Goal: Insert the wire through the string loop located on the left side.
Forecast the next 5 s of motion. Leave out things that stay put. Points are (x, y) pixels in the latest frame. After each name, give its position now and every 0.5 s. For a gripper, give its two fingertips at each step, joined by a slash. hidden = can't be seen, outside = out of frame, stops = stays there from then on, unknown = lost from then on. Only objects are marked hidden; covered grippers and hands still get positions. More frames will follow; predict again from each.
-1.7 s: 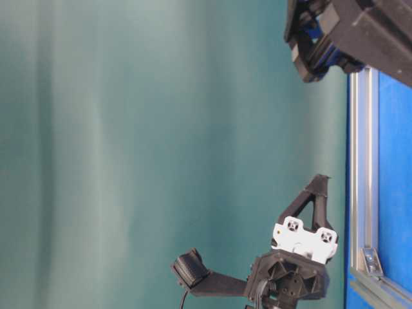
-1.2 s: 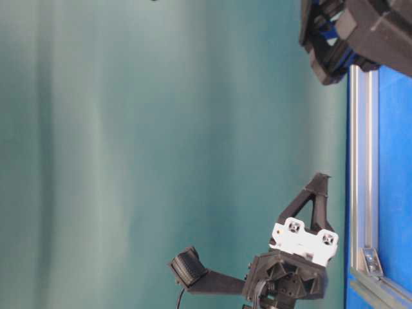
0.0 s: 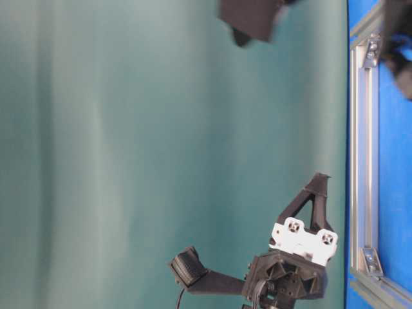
black wire with plug: hidden (411, 66) hidden hidden hidden hidden hidden hidden hidden (409, 216) (409, 237)
right gripper: outside outside outside outside outside outside outside outside outside (411, 175)/(411, 179) (411, 195)/(411, 199)

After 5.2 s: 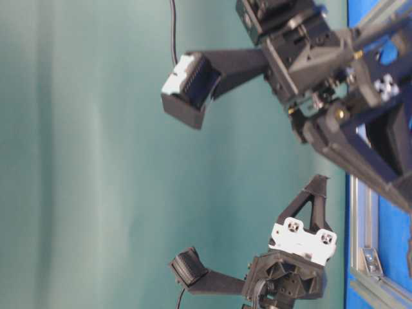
black wire with plug: (409, 252) (409, 277) (409, 277) (409, 277) (409, 277) hidden hidden hidden hidden hidden hidden
left gripper: (324, 176)/(320, 175) (324, 176)/(320, 175) (324, 176)/(320, 175) (324, 176)/(320, 175) (324, 176)/(320, 175) (323, 179)/(319, 178) (322, 182)/(318, 180) (321, 186)/(317, 185) (335, 269)/(330, 267) (339, 305)/(335, 303) (349, 308)/(346, 308)
right gripper: (411, 210)/(411, 214) (411, 234)/(411, 239) (411, 234)/(411, 239) (411, 234)/(411, 239) (411, 234)/(411, 239) outside outside outside outside outside outside

